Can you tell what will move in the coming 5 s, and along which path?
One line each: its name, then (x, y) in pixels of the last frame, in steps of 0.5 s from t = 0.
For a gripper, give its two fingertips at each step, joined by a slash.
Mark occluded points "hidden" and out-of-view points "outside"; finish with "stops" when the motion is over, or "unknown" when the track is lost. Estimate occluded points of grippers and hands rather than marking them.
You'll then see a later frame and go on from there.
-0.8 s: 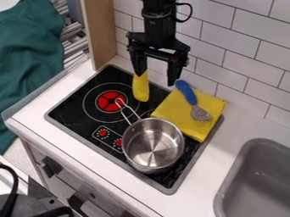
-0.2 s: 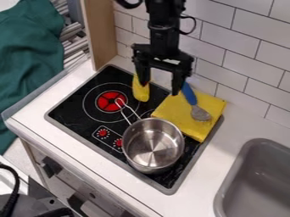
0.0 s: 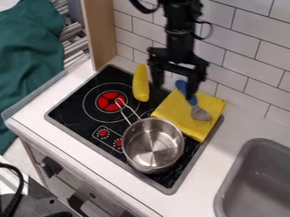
blue-handled spoon: (193, 101) (193, 101) (193, 101) (193, 101) (193, 101) (193, 101) (192, 101) (191, 99) (188, 99) (185, 100) (184, 101)
black robot gripper: (158, 88)/(189, 99) (183, 95)/(218, 103) (181, 98)/(214, 107) (178, 102)/(211, 110) (178, 101)/(210, 109) (177, 101)/(205, 107) (178, 102)/(199, 106) (183, 104)/(194, 105) (181, 104)/(195, 106) (174, 102)/(200, 108) (173, 100)/(201, 107)

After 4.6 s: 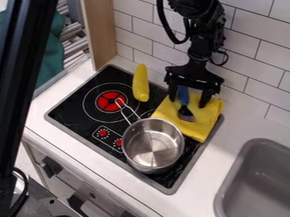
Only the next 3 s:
blue-handled spoon: (184, 101) (184, 101) (184, 100) (184, 100) (186, 100) (189, 100) (191, 100)
black robot gripper: (172, 101)/(201, 108) (173, 100)/(201, 107) (174, 99)/(201, 105) (175, 98)/(200, 104) (178, 99)/(198, 103) (181, 99)/(195, 102) (183, 99)/(193, 101)

